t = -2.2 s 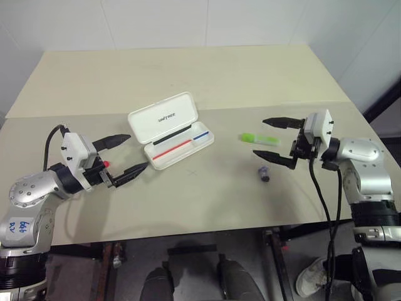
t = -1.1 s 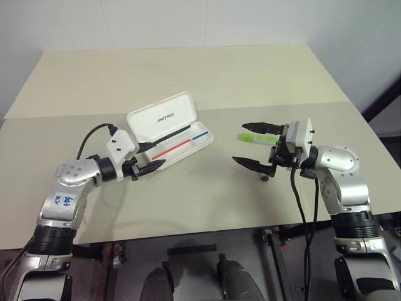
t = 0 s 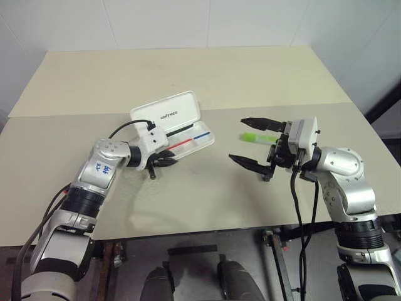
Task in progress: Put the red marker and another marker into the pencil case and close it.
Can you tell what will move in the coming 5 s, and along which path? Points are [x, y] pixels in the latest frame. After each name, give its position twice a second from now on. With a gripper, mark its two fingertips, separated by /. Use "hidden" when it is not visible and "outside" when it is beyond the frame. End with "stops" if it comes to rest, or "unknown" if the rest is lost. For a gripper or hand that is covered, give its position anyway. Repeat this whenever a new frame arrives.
white pencil case: [172, 129] [184, 139] [191, 148] [191, 149] [189, 149] [190, 149] [188, 149] stops
black marker with red cap: [87, 178] [90, 177] [92, 176] [91, 176] [89, 176] [90, 175] [87, 177] [86, 179] [88, 182] [95, 182] [131, 166]
left gripper: [175, 154]/[178, 161] [178, 166]/[181, 171] [181, 176]/[182, 181] [183, 175]/[184, 189] [183, 169]/[186, 199] [163, 163]/[172, 192] [100, 165]/[119, 189] [68, 169]/[90, 186] [83, 175]/[95, 185] [97, 179]/[102, 184] [134, 162]/[138, 169]
right gripper: [240, 120]/[228, 155] [240, 116]/[228, 151] [238, 116]/[226, 150] [234, 118]/[223, 153] [229, 121]/[219, 155] [225, 127]/[217, 160] [229, 136]/[228, 169] [235, 142]/[238, 175] [242, 144]/[245, 177] [247, 145]/[249, 179] [246, 146]/[246, 179]

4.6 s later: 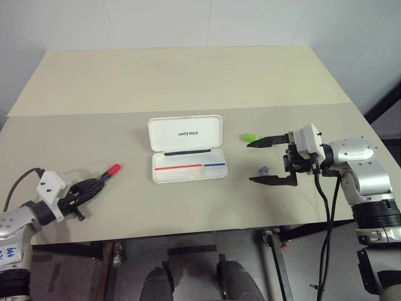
white pencil case: [187, 149] [186, 149] [189, 149] [190, 149] [190, 149] [185, 149] [180, 150] [177, 150] stops
black marker with red cap: [97, 182] [140, 162] [180, 151] [188, 153] [193, 154] [189, 154] [185, 155] [181, 156] stops
green highlighter: [262, 139] [260, 139] [263, 140] [264, 140] [264, 139] [259, 138] [254, 137] [251, 137] [249, 140] [244, 144] [244, 148]
small purple and black eraser: [265, 174] [263, 174] [266, 174] [267, 174] [268, 174] [263, 172] [258, 171] [255, 170] [254, 170] stops
left gripper: [100, 179]/[105, 184] [142, 158]/[146, 166] [182, 147]/[184, 155] [192, 143]/[195, 161] [198, 136]/[203, 164] [159, 134]/[168, 164] [143, 137]/[154, 169] [134, 138]/[147, 172] [136, 135]/[149, 170] [141, 134]/[152, 169] [141, 135]/[152, 170]
right gripper: [247, 145]/[249, 179] [246, 147]/[246, 179] [253, 151]/[248, 184] [257, 146]/[250, 178] [263, 134]/[254, 165] [266, 127]/[259, 148] [261, 127]/[252, 147] [258, 131]/[249, 146] [256, 137]/[251, 146] [252, 141]/[249, 148] [252, 146]/[248, 154]

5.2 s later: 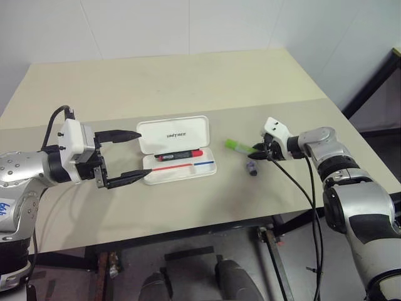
white pencil case: [176, 150] [175, 150] [175, 150] [174, 150] [173, 151] [172, 151] [172, 151] [177, 150] [181, 149] [188, 149] [190, 149]
black marker with red cap: [180, 156] [180, 156] [180, 156] [179, 156] [178, 156] [177, 157] [177, 157] [182, 156] [186, 156] [193, 156] [195, 156]
green highlighter: [244, 149] [223, 157] [203, 165] [178, 176] [173, 176] [168, 176] [168, 176] [172, 175] [175, 174] [182, 173] [184, 172]
small purple and black eraser: [252, 168] [252, 168] [252, 169] [253, 169] hidden hidden hidden [256, 170] [259, 172] [266, 174] [257, 172]
left gripper: [142, 135]/[152, 170] [138, 143]/[149, 176] [135, 150]/[146, 182] [130, 156]/[142, 187] [128, 157]/[140, 187] [126, 158]/[138, 188] [126, 155]/[138, 185] [129, 155]/[141, 184] [143, 154]/[153, 184] [151, 152]/[160, 181] [152, 150]/[160, 180]
right gripper: [252, 147]/[247, 156] [232, 154]/[230, 164] [212, 160]/[212, 171] [187, 169]/[190, 181] [181, 167]/[184, 180] [175, 165]/[178, 179] [167, 155]/[173, 180] [191, 141]/[192, 168] [251, 139]/[233, 156] [276, 160]/[251, 171] [264, 166]/[245, 174]

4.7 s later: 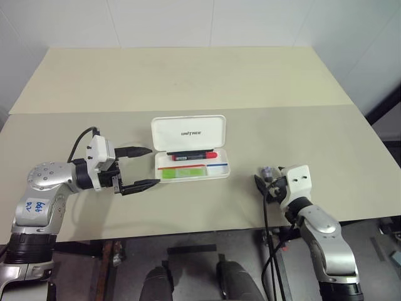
white pencil case: [190, 149] [190, 149] [190, 149] [188, 149] [185, 149] [185, 149] [185, 149] [186, 149] [186, 148] [190, 154] [196, 166]
small purple and black eraser: [268, 174] [249, 171] [231, 168] [219, 165] [215, 166] [213, 169] [213, 169] [214, 169] [214, 169] [218, 171] hidden
left gripper: [153, 150]/[160, 180] [152, 150]/[160, 180] [151, 150]/[160, 180] [150, 151]/[159, 181] [147, 152]/[157, 182] [147, 153]/[155, 178] [142, 152]/[147, 165] [123, 137]/[125, 140] [139, 130]/[140, 133] [161, 127]/[162, 131] [181, 147]/[182, 150]
right gripper: [278, 167]/[254, 175] [255, 165]/[239, 173] [231, 162]/[223, 170] [216, 161]/[212, 168] [210, 156]/[207, 171] [220, 144]/[217, 172] [252, 134]/[244, 162] [252, 131]/[243, 160] [246, 130]/[237, 159] [242, 130]/[233, 160] [241, 130]/[231, 159]

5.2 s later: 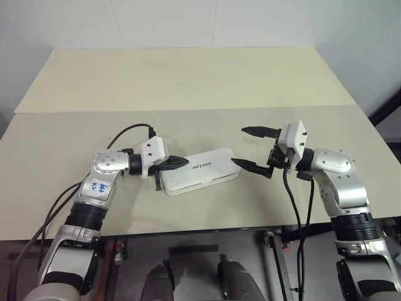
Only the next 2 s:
left gripper: [187, 159]/[189, 162] [198, 166]/[200, 169] [190, 160]/[194, 171] [164, 147]/[175, 171] [152, 149]/[165, 179]
right gripper: [241, 130]/[231, 159] [241, 130]/[230, 159] [248, 134]/[235, 162] [259, 136]/[247, 164] [271, 137]/[256, 164]

